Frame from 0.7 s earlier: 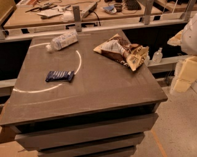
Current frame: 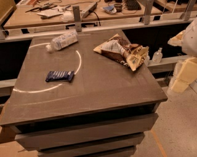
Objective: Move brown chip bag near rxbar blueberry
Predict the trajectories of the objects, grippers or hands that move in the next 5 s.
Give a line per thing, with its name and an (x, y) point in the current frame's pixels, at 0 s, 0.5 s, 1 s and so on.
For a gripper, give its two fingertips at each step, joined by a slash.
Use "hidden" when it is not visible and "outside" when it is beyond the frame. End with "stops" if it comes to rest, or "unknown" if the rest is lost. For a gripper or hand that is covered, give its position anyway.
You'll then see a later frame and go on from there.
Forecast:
brown chip bag: (122, 52) (122, 52) (122, 52) (122, 52) (122, 52) (115, 51) (104, 55) (97, 53) (90, 50) (83, 48) (75, 49)
robot gripper: (170, 93)/(168, 42) (153, 82)/(160, 39) (137, 71)/(152, 36) (124, 64)/(144, 37) (117, 66)/(134, 46) (115, 63)/(125, 49) (112, 59)/(115, 51) (106, 50)/(109, 43) (100, 45)/(103, 38) (94, 43)/(97, 36) (87, 43)/(89, 36)

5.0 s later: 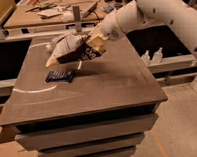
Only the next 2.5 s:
brown chip bag: (75, 49) (69, 56) (67, 59) (68, 60) stops
robot gripper: (87, 43)/(89, 36) (78, 48)/(81, 42) (75, 53)/(82, 43) (74, 58)/(87, 41) (83, 59)/(100, 39) (93, 58)/(112, 36)

